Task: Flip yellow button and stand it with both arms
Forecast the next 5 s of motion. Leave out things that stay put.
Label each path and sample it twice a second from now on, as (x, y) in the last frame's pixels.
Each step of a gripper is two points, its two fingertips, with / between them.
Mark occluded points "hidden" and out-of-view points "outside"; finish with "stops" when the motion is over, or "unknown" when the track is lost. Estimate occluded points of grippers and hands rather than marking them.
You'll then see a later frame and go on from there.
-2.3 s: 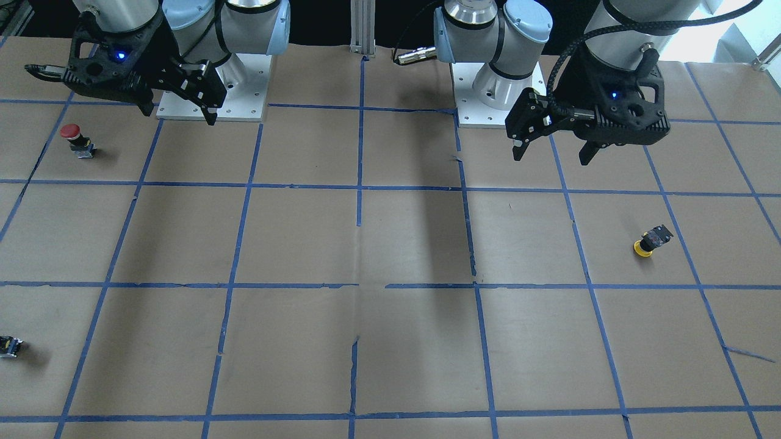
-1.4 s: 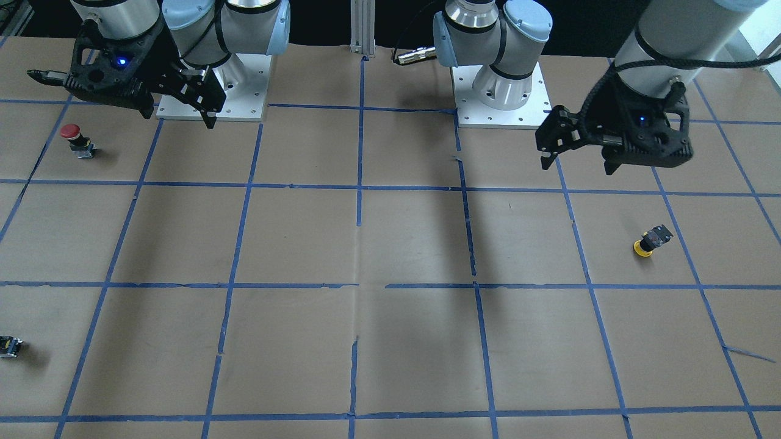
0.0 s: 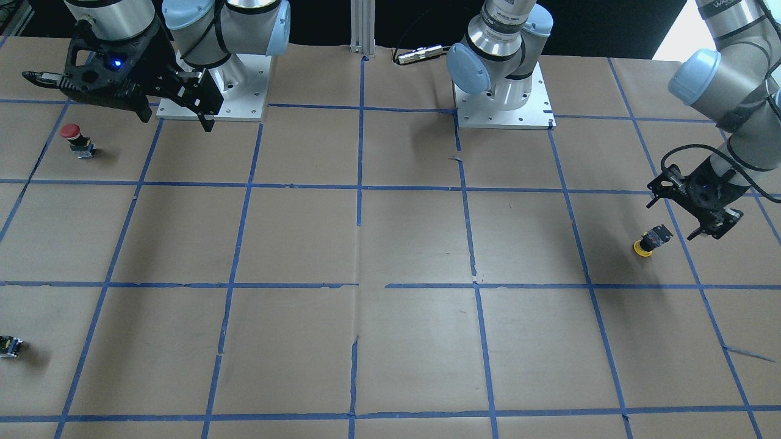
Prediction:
yellow push button: (653, 240) (653, 240) (653, 240) (653, 240) (651, 236) (650, 233) (624, 223) (537, 197) (460, 159) (393, 112) (344, 79)
robot's left gripper: (688, 235)/(650, 207) (680, 243)/(648, 211) (677, 248)/(647, 217) (677, 254)/(649, 225) (671, 253)/(649, 229) (664, 245)/(651, 231) (625, 216)/(612, 202) (516, 190)/(506, 174) (406, 134)/(400, 114) (360, 97)/(357, 73) (353, 90)/(352, 65)
robot's right gripper: (208, 128)/(151, 119) (208, 128)/(151, 119) (208, 126)/(151, 117) (209, 123)/(152, 114) (209, 124)/(152, 114) (209, 121)/(153, 110) (207, 126)/(152, 113) (214, 150)/(177, 127) (247, 145)/(233, 118) (277, 121)/(270, 95) (313, 106)/(303, 79)

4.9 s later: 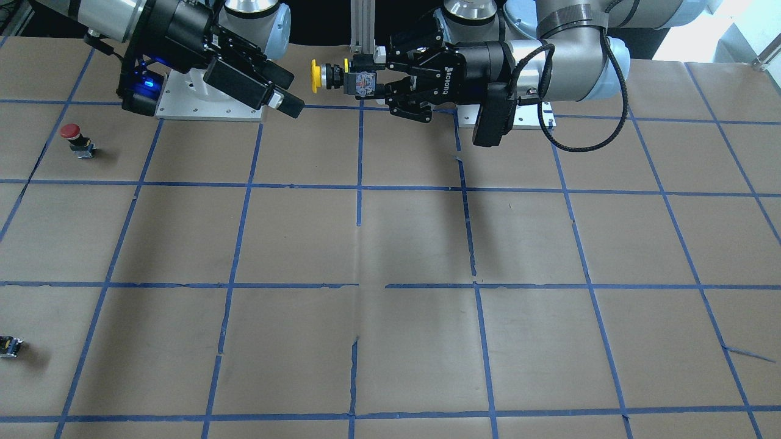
yellow push button: (344, 79) (344, 79) (344, 79) (344, 79) (344, 79) (310, 99) (231, 146) (156, 184) (104, 206) (68, 215) (43, 222)
robot's left gripper: (354, 90)/(352, 65) (353, 91)/(352, 66) (353, 91)/(352, 66) (353, 92)/(352, 67) (355, 96)/(353, 65) (365, 110)/(362, 56) (385, 143)/(367, 103) (427, 180)/(394, 158) (492, 192)/(444, 183) (544, 154)/(488, 153) (563, 158)/(506, 156)
robot's right gripper: (305, 109)/(296, 82) (316, 102)/(307, 73) (321, 100)/(314, 74) (325, 97)/(321, 84) (325, 97)/(321, 83) (308, 109)/(304, 96) (213, 156)/(207, 147) (141, 196)/(122, 193) (78, 224)/(55, 229) (53, 215)/(30, 226) (46, 217)/(26, 230)

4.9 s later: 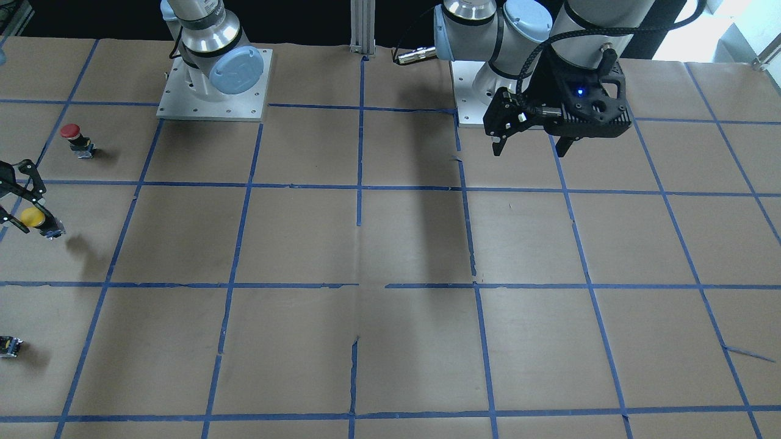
robot's left gripper: (555, 154)/(498, 152) (576, 162)/(520, 161) (579, 163)/(522, 162) (579, 162)/(522, 161) (580, 162)/(522, 162) stops
robot's right gripper: (47, 216)/(27, 229) (46, 215)/(27, 230) (49, 214)/(32, 229) (52, 215)/(36, 230) (55, 207)/(21, 236) (43, 195)/outside (19, 171)/outside (71, 144)/(14, 148) (141, 128)/(86, 117) (204, 120)/(148, 111) (215, 118)/(159, 109)

